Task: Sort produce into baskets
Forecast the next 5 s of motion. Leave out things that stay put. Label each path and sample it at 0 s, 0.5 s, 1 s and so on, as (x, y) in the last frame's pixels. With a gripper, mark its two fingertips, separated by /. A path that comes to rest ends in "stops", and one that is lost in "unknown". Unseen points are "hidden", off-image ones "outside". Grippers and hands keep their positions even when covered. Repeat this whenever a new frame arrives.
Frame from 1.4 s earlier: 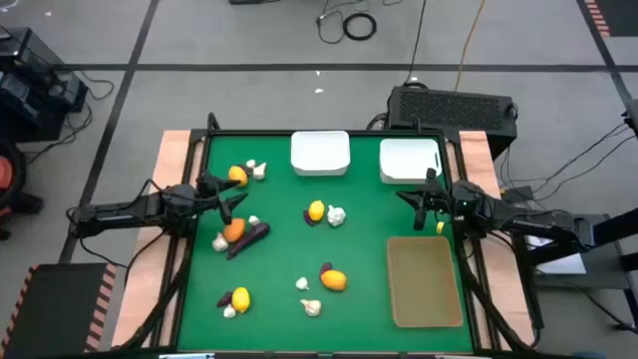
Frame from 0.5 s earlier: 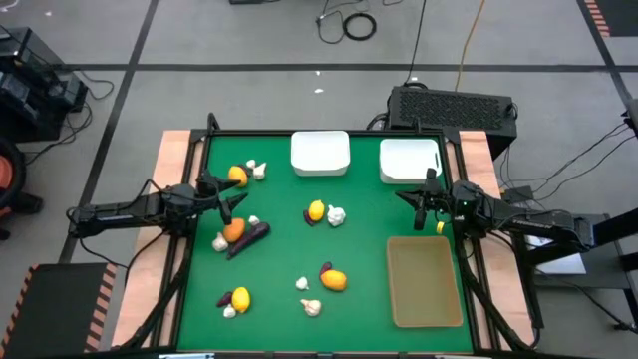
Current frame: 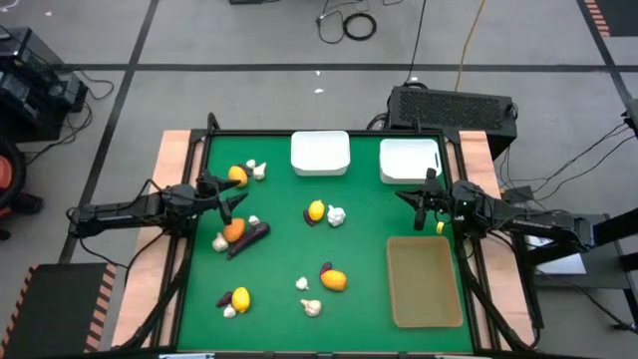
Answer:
robot's right gripper: (395, 192)/(395, 192) (395, 192)/(395, 192) (395, 192)/(395, 192) (395, 192)/(395, 192) (395, 189)/(395, 189) (396, 187)/(396, 186) (385, 195)/(386, 187) (353, 212)/(353, 199) (324, 219)/(321, 205) (317, 226)/(309, 206) (319, 219)/(310, 199)

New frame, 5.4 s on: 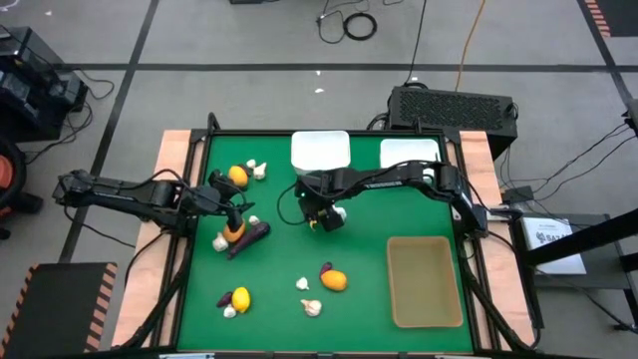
yellow lemon: hidden hidden hidden (319, 145) (323, 142) (328, 163) stops
robot's left gripper: (248, 189)/(255, 203) (248, 189)/(255, 203) (247, 188)/(255, 202) (247, 188)/(254, 201) (247, 187)/(254, 200) (247, 187)/(254, 200) (235, 173)/(246, 183) (246, 190)/(254, 200) (228, 213)/(239, 221) (229, 219)/(239, 229) (232, 222)/(241, 233)
robot's right gripper: (320, 216)/(313, 197) (319, 213)/(315, 199) (313, 192)/(310, 178) (319, 150)/(325, 137) (320, 148)/(329, 131) (323, 157)/(332, 139) (333, 203)/(338, 183) (326, 246)/(326, 224) (326, 252)/(324, 229) (332, 267)/(328, 243) (332, 267)/(328, 243)

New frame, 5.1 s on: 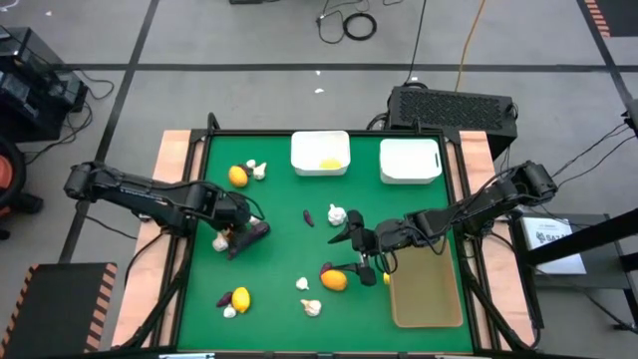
orange fruit: (234, 229) (234, 229) (233, 230) (254, 211) (275, 191) (296, 172) (299, 165) (301, 158) (303, 153) stops
robot's left gripper: (231, 222)/(241, 232) (228, 223)/(238, 234) (227, 224)/(237, 236) (229, 225)/(237, 235) (249, 196)/(257, 206) (291, 167)/(298, 176) (314, 150)/(320, 160) (312, 144)/(320, 155) (282, 136)/(293, 150) (243, 151)/(256, 164) (245, 230)/(252, 246)
robot's right gripper: (332, 267)/(328, 243) (332, 267)/(329, 244) (332, 267)/(329, 244) (332, 267)/(329, 244) (333, 267)/(329, 244) (334, 257)/(335, 235) (343, 239)/(348, 218) stops

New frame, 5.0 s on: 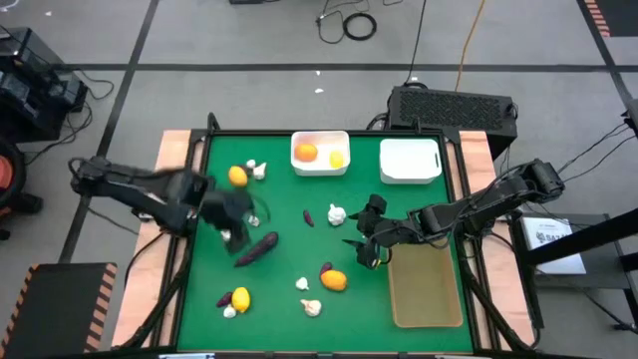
yellow lemon: (240, 299) hidden hidden hidden hidden hidden (305, 172) (312, 153) (318, 138) (320, 138) (323, 142)
robot's left gripper: (245, 230)/(252, 246) (240, 290)/(237, 312) (246, 291)/(236, 312) (247, 288)/(234, 306) (247, 288)/(235, 305) (254, 269)/(244, 284) (294, 187)/(290, 203) (313, 137)/(314, 153) (317, 134)/(321, 148) (314, 127)/(322, 146) (291, 138)/(297, 159)

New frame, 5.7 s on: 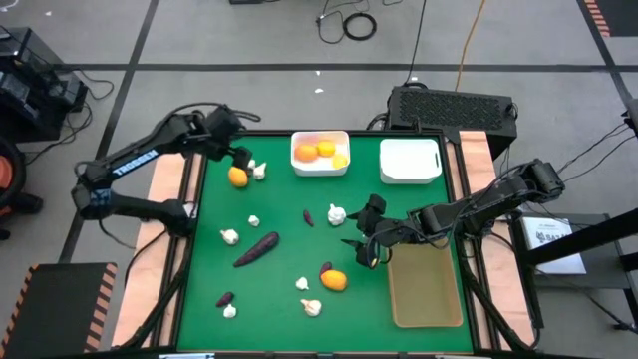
orange fruit: (306, 153) (306, 153) (306, 153) (306, 153) (306, 153) (306, 153) (306, 153) (306, 153) (310, 156) (320, 162) (320, 162)
yellow-orange fruit: (237, 177) (237, 177) (237, 177) (237, 177) (241, 174) (255, 159) (268, 145) (303, 145) (310, 147) stops
robot's left gripper: (222, 149)/(243, 157) (216, 162)/(239, 164) (225, 175)/(245, 175) (228, 178)/(248, 178) (230, 177)/(249, 178) (230, 175)/(246, 177) (268, 147)/(281, 149) (306, 144)/(318, 152) (309, 136)/(324, 148) (285, 145)/(299, 161) (283, 175)/(290, 198)
robot's right gripper: (341, 239)/(347, 218) (337, 244)/(341, 223) (337, 246)/(341, 225) (338, 246)/(341, 224) (338, 246)/(341, 224) (338, 246)/(341, 224) (337, 245)/(341, 223) (337, 241)/(340, 220) (337, 241)/(341, 219) (337, 243)/(341, 222) (331, 266)/(334, 244)

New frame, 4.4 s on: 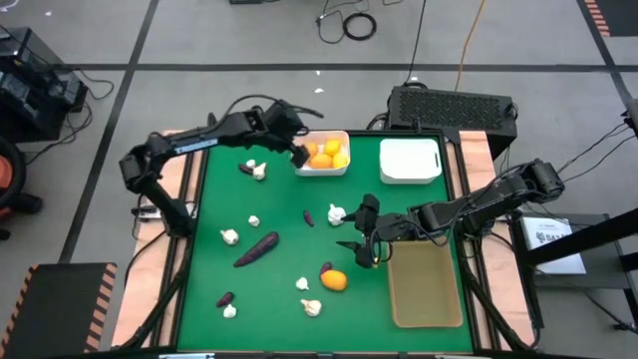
yellow-orange fruit: (334, 280) (334, 280) (334, 280) hidden hidden hidden hidden (320, 242) (322, 188) (324, 134) (324, 141)
robot's left gripper: (293, 141)/(307, 156) (281, 164)/(290, 186) (287, 197)/(291, 222) (288, 199)/(292, 224) stops
robot's right gripper: (337, 241)/(341, 220) (333, 262)/(335, 240) (325, 275)/(330, 253) (329, 291)/(334, 269) (329, 288)/(334, 267) (328, 289)/(334, 269) (329, 291)/(333, 276) (314, 234)/(319, 216) (310, 160)/(317, 146) (319, 140)/(328, 129) (317, 143)/(329, 129)

